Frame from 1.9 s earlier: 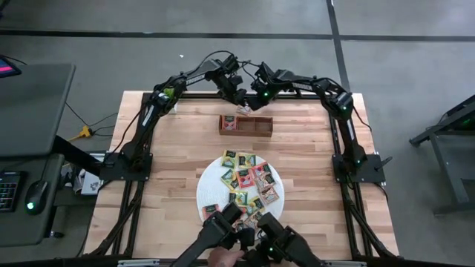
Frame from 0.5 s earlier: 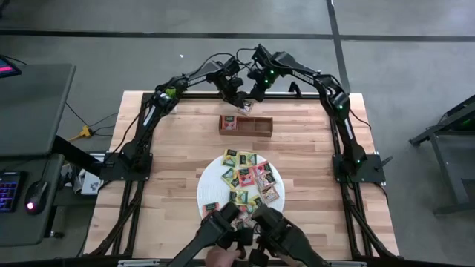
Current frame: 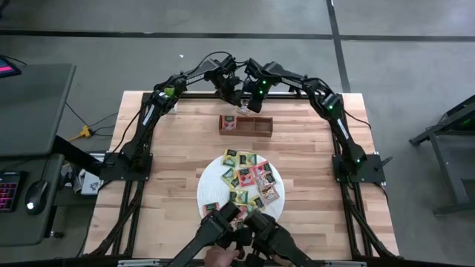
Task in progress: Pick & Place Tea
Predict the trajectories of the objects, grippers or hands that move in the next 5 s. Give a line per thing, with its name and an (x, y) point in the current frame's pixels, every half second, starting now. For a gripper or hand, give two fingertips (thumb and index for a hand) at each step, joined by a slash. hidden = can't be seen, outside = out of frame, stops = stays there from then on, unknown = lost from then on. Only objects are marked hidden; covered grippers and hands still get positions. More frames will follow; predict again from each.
hand on the left: (239, 253)/(229, 242) (237, 254)/(227, 242) (237, 254)/(227, 242) (236, 254)/(226, 242) (235, 255)/(226, 242) (233, 255)/(225, 242) (229, 256)/(224, 244) (228, 259)/(224, 248) (228, 260)/(224, 248) stops
robot's left gripper: (236, 105)/(241, 107) (236, 106)/(241, 108) (235, 107)/(240, 108) (235, 106)/(239, 108) (235, 107)/(239, 109) (235, 107)/(239, 109) (229, 105)/(234, 109) (231, 108)/(234, 112) stops
robot's right gripper: (252, 105)/(253, 105) (252, 108)/(252, 108) (248, 108)/(248, 108) (248, 110)/(248, 109) (246, 110)/(247, 110) (246, 110)/(246, 110) (245, 111)/(245, 110) (245, 111)/(245, 111) (244, 112)/(244, 112) (244, 112)/(244, 112) (248, 108)/(249, 108)

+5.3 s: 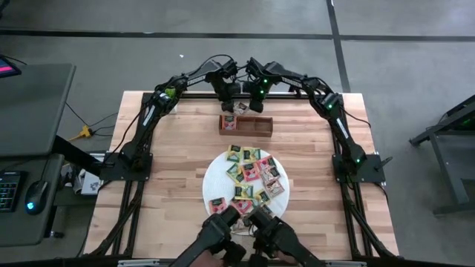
hand on the left: (223, 260)/(224, 251) (224, 262)/(225, 252) (226, 263)/(226, 253) (226, 263)/(226, 253) (226, 263)/(227, 253) (227, 263)/(228, 254) (227, 262)/(228, 253) (230, 259)/(228, 249) (240, 258)/(235, 248) (243, 259)/(238, 249) (242, 260)/(238, 250)
hand on the right: (277, 254)/(282, 245) (278, 252)/(284, 243) (277, 253)/(283, 244) (277, 256)/(283, 247) (284, 254)/(291, 244) (297, 248)/(305, 239) (307, 249)/(315, 238) (309, 249)/(317, 238) stops
robot's left gripper: (232, 108)/(233, 113) (233, 113)/(233, 113) (238, 111)/(238, 111) (239, 112)/(239, 112) (240, 111)/(240, 111) (238, 110)/(238, 110) (238, 112)/(238, 112) (241, 109)/(241, 109) (246, 107)/(246, 107) (236, 105)/(236, 105) (235, 111)/(235, 111)
robot's right gripper: (251, 106)/(251, 105) (252, 102)/(253, 102) (252, 107)/(252, 106) (252, 108)/(252, 108) (261, 107)/(262, 106) (268, 89)/(268, 89) (275, 76)/(275, 76) stops

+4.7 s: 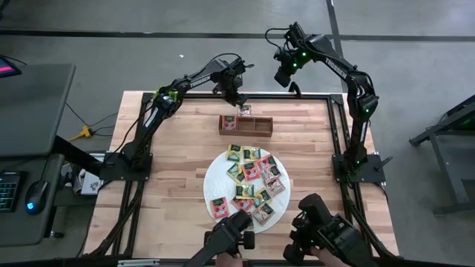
hand on the left: (242, 260)/(238, 249) (242, 260)/(239, 250) (244, 259)/(239, 248) (237, 258)/(233, 247) (217, 254)/(215, 242) (216, 251)/(208, 235) (217, 252)/(208, 235) (219, 250)/(210, 234) (223, 238)/(212, 225) (228, 221)/(215, 212) (228, 218)/(220, 208)
robot's left gripper: (235, 106)/(235, 106) (236, 110)/(236, 110) (239, 110)/(239, 110) (247, 106)/(247, 106) (224, 103)/(224, 103) (234, 101)/(234, 101) (236, 107)/(236, 107) (240, 108)/(240, 108) (250, 106)/(250, 106) (245, 96)/(245, 96) (236, 102)/(236, 102)

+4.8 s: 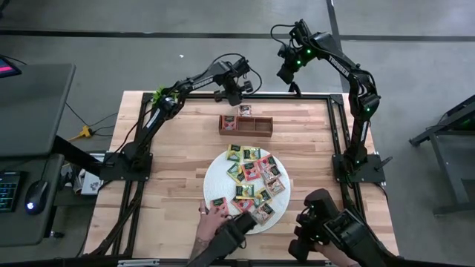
hand on the left: (228, 218)/(220, 208) (228, 218)/(219, 208) (231, 219)/(222, 208) (220, 226)/(209, 212) (207, 236)/(197, 221) (204, 240)/(200, 226) (197, 229)/(193, 215) stops
hand on the right: (315, 245)/(324, 235) (315, 245)/(323, 235) (314, 244)/(322, 234) (311, 243)/(321, 232) (298, 248)/(308, 237) (282, 261)/(293, 249) (283, 264)/(292, 247) (284, 264)/(292, 246) (281, 263)/(291, 246) (276, 261)/(288, 246) (273, 259)/(286, 244)
robot's left gripper: (238, 100)/(238, 100) (238, 104)/(238, 104) (239, 108)/(239, 108) (243, 97)/(243, 97) (231, 77)/(231, 77) (232, 81)/(232, 81) (225, 66)/(225, 67) stops
robot's right gripper: (278, 75)/(278, 75) (277, 74)/(277, 74) (277, 74)/(277, 73) (278, 72)/(278, 72) (269, 84)/(269, 84) (254, 106)/(255, 103) (253, 114)/(255, 105) (255, 117)/(257, 109) (252, 116)/(253, 108) (251, 115)/(252, 110) (252, 108)/(252, 108)

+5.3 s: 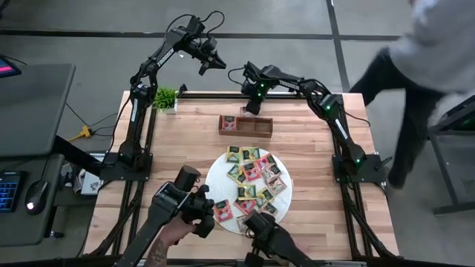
brown tea packet: (246, 112) (249, 105) (248, 104) (243, 113) (244, 116) (241, 116) (240, 116) (241, 116) (243, 122) stops
hand on the right: (273, 258)/(286, 243) (277, 262)/(289, 248) (284, 266)/(299, 257) outside outside outside outside outside outside outside outside
robot's right gripper: (252, 106)/(252, 106) (253, 98)/(253, 98) (252, 101)/(252, 101) (247, 113)/(247, 113) (247, 117)/(247, 117) (245, 113)/(245, 113) (245, 112)/(245, 112) (248, 115)/(248, 115) (254, 121)/(254, 121) (258, 118)/(258, 118) (259, 120)/(259, 120)

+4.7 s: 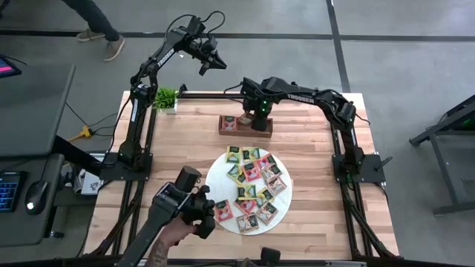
robot's right gripper: (259, 118)/(259, 118) (255, 118)/(255, 118) (245, 120)/(245, 120) (248, 125)/(248, 125) (250, 125)/(250, 125) (244, 118)/(244, 118) (245, 119)/(245, 114) (246, 118)/(246, 111) (246, 119)/(246, 113) (248, 116)/(248, 115) (252, 114)/(252, 114)

